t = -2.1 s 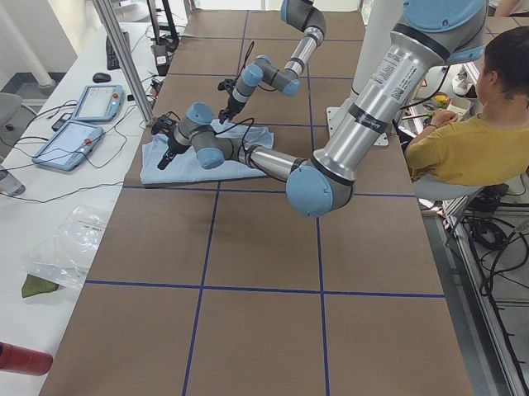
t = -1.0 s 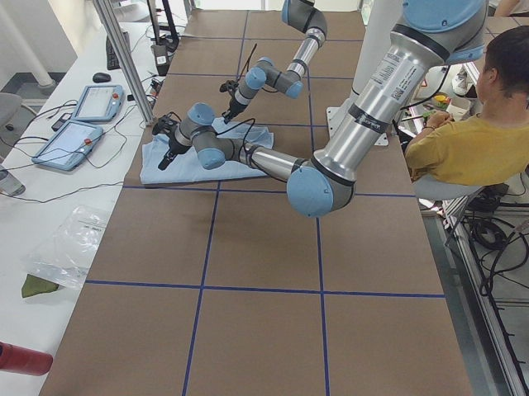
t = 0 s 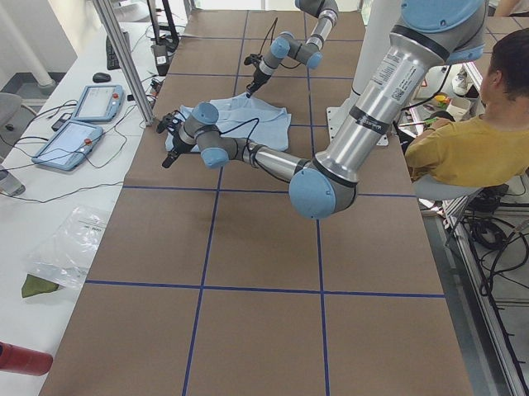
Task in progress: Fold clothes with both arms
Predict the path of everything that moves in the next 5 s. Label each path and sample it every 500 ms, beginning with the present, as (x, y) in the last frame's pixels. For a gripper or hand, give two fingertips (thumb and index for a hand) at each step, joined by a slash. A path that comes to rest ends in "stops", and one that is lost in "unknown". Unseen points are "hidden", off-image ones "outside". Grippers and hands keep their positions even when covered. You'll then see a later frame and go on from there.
person's hand: (444, 124)/(448, 120) (437, 124)/(438, 119) (433, 125)/(432, 119) stops
robot's left gripper: (165, 166)/(177, 152) (167, 164)/(178, 150) (168, 166)/(180, 152) (169, 167)/(180, 152) (169, 166)/(181, 152) (170, 166)/(181, 152) (170, 165)/(181, 151) (174, 165)/(185, 150) (186, 158)/(196, 143) (234, 140)/(242, 124) (268, 138)/(272, 119)
robot's right gripper: (249, 96)/(249, 96) (247, 95)/(250, 91) (238, 107)/(245, 97) (240, 117)/(246, 104) (242, 121)/(247, 106) (244, 119)/(247, 103) (244, 109)/(246, 92) (247, 90)/(247, 73) (253, 73)/(253, 58) (257, 71)/(259, 60) (262, 75)/(266, 69)

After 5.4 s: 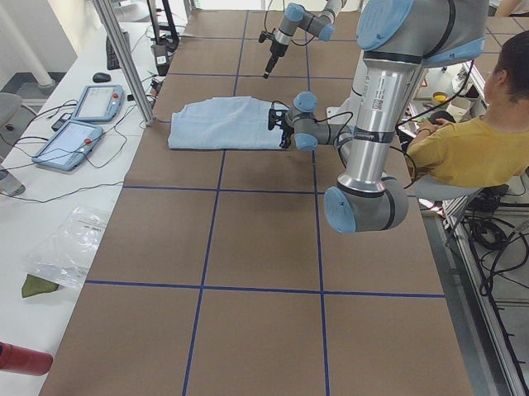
robot's left gripper: (280, 145)/(281, 128) (285, 149)/(285, 136) (288, 149)/(288, 138) (288, 144)/(289, 139) (288, 138)/(288, 138) stops
robot's right gripper: (265, 78)/(269, 72) (265, 79)/(269, 72) (266, 79)/(269, 72) (266, 79)/(270, 73) (269, 83)/(275, 78) (282, 97)/(292, 92) (285, 108)/(295, 104) (284, 113)/(293, 110) (284, 115)/(292, 111) (284, 115)/(291, 112) (287, 115)/(288, 114)

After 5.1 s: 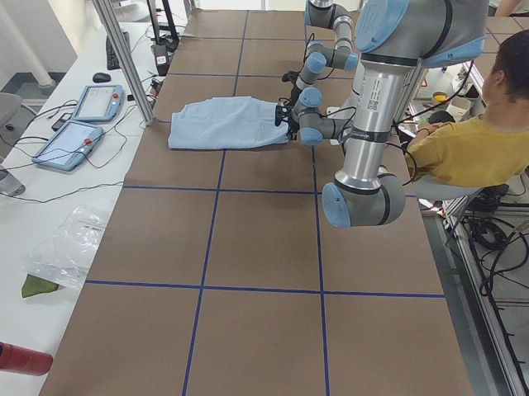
light blue shirt: (231, 125) (241, 123) (250, 122) (260, 121) (256, 122) (251, 124) (247, 124) stops
robot's left gripper: (288, 134)/(288, 134) (292, 120)/(292, 119) (305, 97)/(305, 97) (308, 96)/(308, 96) (277, 104)/(277, 104) (244, 111)/(244, 111) (225, 125)/(225, 125) (219, 137)/(219, 137) (214, 139)/(218, 130) (219, 149)/(230, 135) (230, 170)/(246, 157)
robot's right gripper: (287, 114)/(287, 114) (287, 102)/(288, 102) (306, 80)/(307, 80) (304, 73)/(304, 73) (276, 81)/(276, 81) (252, 88)/(252, 88) (235, 100)/(235, 100) (227, 106)/(228, 106) (220, 105)/(226, 100) (226, 75)/(232, 65) (240, 29)/(240, 20)

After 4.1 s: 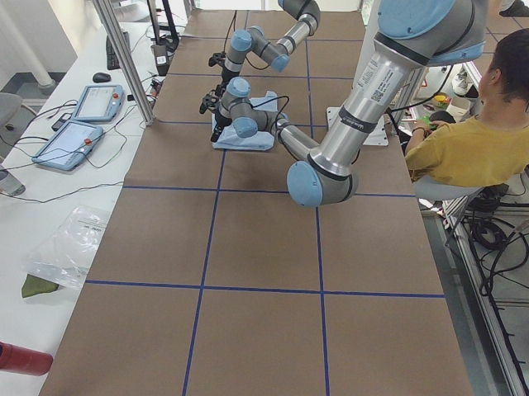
robot's left gripper: (213, 141)/(219, 129) (225, 153)/(237, 139) (226, 181)/(243, 168) (224, 242)/(239, 222) (223, 261)/(233, 235) (240, 275)/(246, 247) (243, 275)/(250, 247) (236, 271)/(245, 243) (237, 272)/(245, 244) (241, 280)/(249, 252) (247, 291)/(253, 262)
robot's right gripper: (219, 101)/(227, 94) (230, 60)/(234, 51) (245, 19)/(243, 11) (269, 2)/outside (277, 3)/outside stops

